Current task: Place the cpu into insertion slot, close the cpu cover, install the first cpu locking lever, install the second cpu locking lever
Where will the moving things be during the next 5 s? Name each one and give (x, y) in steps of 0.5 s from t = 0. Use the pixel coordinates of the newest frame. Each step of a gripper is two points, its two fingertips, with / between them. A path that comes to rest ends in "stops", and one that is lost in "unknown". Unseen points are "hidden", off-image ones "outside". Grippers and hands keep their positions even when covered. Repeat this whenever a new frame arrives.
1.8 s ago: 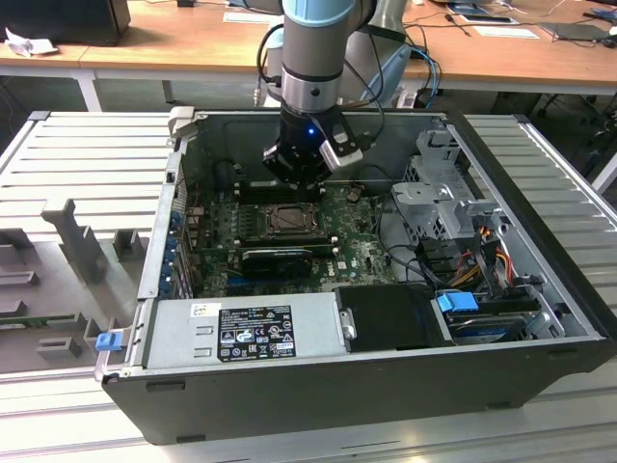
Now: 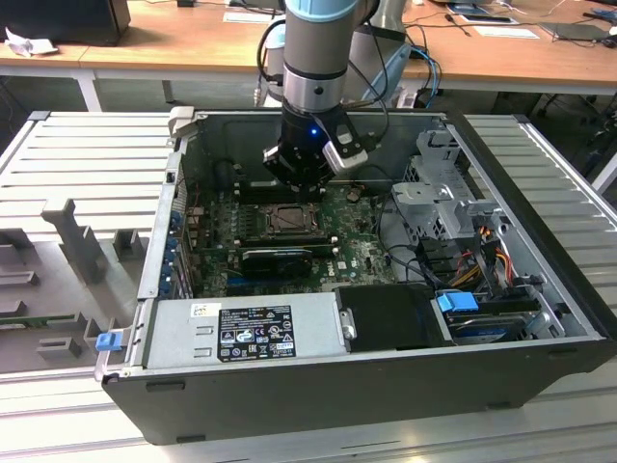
gripper: (302, 203)/(302, 203) (303, 209)/(303, 209) (304, 207)/(303, 207) (304, 203)/(304, 203) (305, 205)/(304, 205) (306, 213)/(305, 213) (307, 218)/(306, 218) (307, 221)/(307, 221) (302, 222)/(302, 222) (289, 222)/(288, 222) (283, 226)/(282, 226)

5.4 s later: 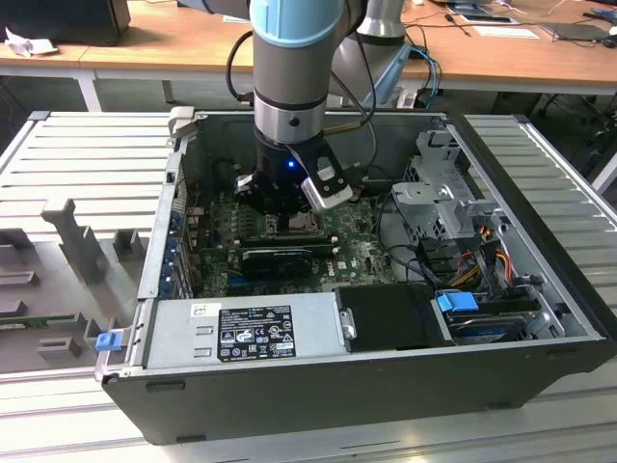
gripper: (283, 229)/(283, 229) (283, 230)/(283, 230) (283, 230)/(283, 230) (282, 233)/(281, 233) (282, 232)/(281, 232) (282, 226)/(282, 227) (282, 222)/(282, 222) (282, 216)/(282, 216) (291, 214)/(291, 214) (290, 216)/(290, 216) (286, 221)/(286, 221)

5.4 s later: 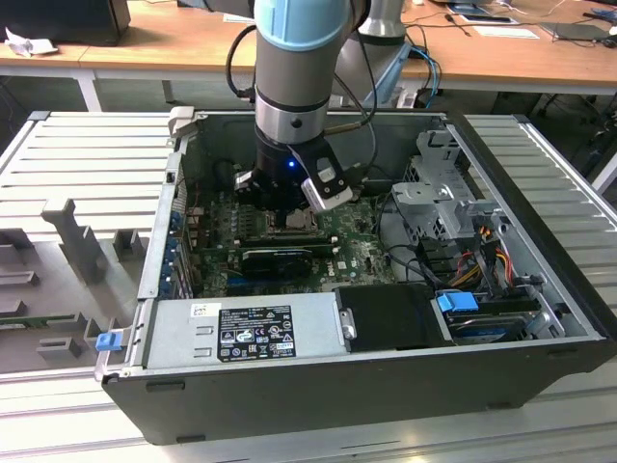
gripper: (280, 225)/(280, 225) (280, 227)/(280, 227) (280, 230)/(279, 230) (277, 233)/(277, 233) (272, 231)/(272, 231) (269, 234)/(268, 234) (267, 233)/(266, 233) stops

